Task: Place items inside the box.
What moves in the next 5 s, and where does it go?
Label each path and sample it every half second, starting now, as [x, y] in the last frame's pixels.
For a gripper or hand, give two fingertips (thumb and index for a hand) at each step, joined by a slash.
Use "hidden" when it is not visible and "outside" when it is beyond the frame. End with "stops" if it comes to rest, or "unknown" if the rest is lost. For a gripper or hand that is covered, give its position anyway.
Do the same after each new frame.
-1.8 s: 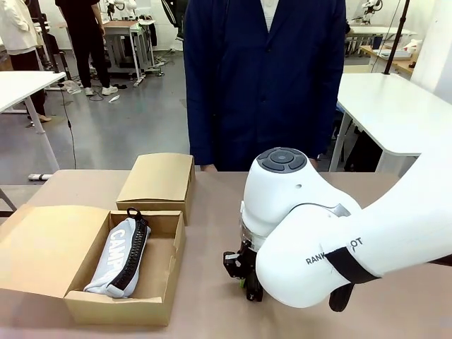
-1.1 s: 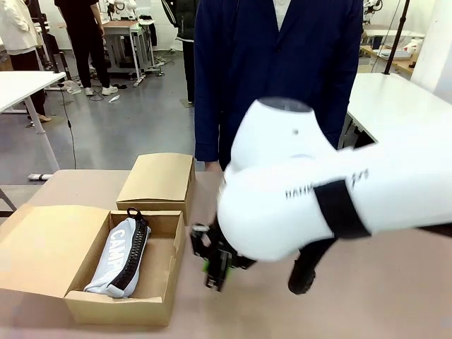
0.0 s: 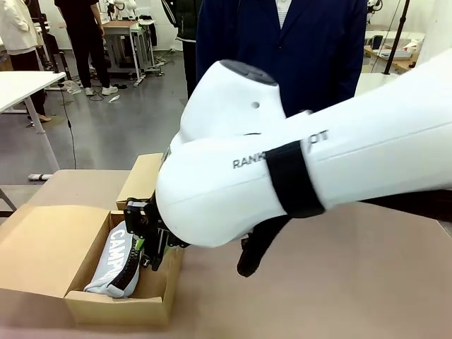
black stapler: [157, 250] [155, 252] [155, 257] [159, 266] [164, 276] [167, 282] stops
grey CAMPUS pencil case: [121, 258] [121, 258] [123, 258] [127, 258] [132, 258] stops
robot's right gripper: [161, 254]/[140, 248] [160, 255]/[141, 250] [163, 254]/[132, 247] [170, 253]/[127, 243] [159, 255]/[113, 243] [211, 228]/[174, 197] [318, 168]/[324, 118] outside outside outside outside

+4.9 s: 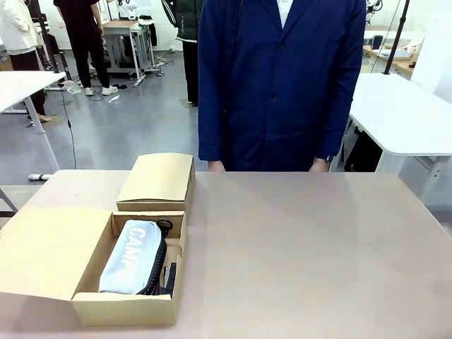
cardboard box with hinged lid: [100, 263] [100, 263] [100, 263] [100, 263] [100, 263] [100, 263] [100, 263] [100, 263] [100, 263] [99, 258] [98, 254]
human hand on the left: [226, 180]/[219, 192] [225, 180]/[218, 192] [225, 180]/[218, 192] [225, 180]/[218, 192] [225, 180]/[218, 192] [226, 181]/[219, 193] [227, 181]/[220, 193] [227, 181]/[220, 193] [228, 181]/[221, 193] [232, 180]/[225, 192] [236, 180]/[229, 192]
human hand on the right: [309, 179]/[315, 191] [308, 178]/[314, 190] [308, 178]/[314, 190] [308, 179]/[314, 191] [308, 179]/[315, 191] [309, 180]/[316, 192] [311, 180]/[317, 192] [311, 180]/[318, 192] [312, 180]/[319, 192] [316, 180]/[322, 192] [319, 180]/[326, 192]
robot's left gripper: outside outside outside outside outside outside outside outside [6, 254]/[22, 225] [16, 254]/[39, 226] [26, 229]/[47, 201]

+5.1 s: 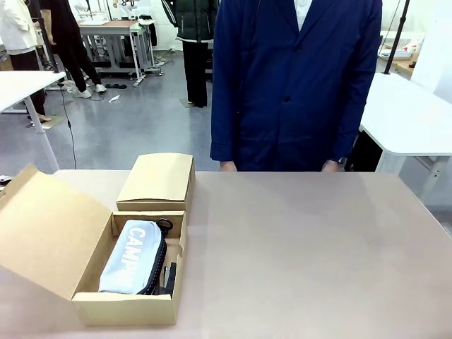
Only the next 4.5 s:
cardboard box with hinged lid: [98, 254] [119, 257] [132, 264] [135, 267] stops
human hand on the left: [237, 180]/[230, 192] [235, 179]/[228, 191] [232, 178]/[225, 190] [230, 178]/[223, 190] stops
human hand on the right: [320, 180]/[326, 192] [315, 179]/[322, 191] [311, 178]/[317, 190] [309, 177]/[315, 189] stops
robot's left gripper: [32, 225]/[51, 197] [81, 201]/[92, 173] [127, 215]/[138, 189] [135, 219]/[146, 194] [152, 215]/[156, 187] [167, 231]/[172, 201] [166, 246]/[174, 215] [162, 228]/[167, 199] [76, 163]/[89, 158] [33, 174]/[49, 182]

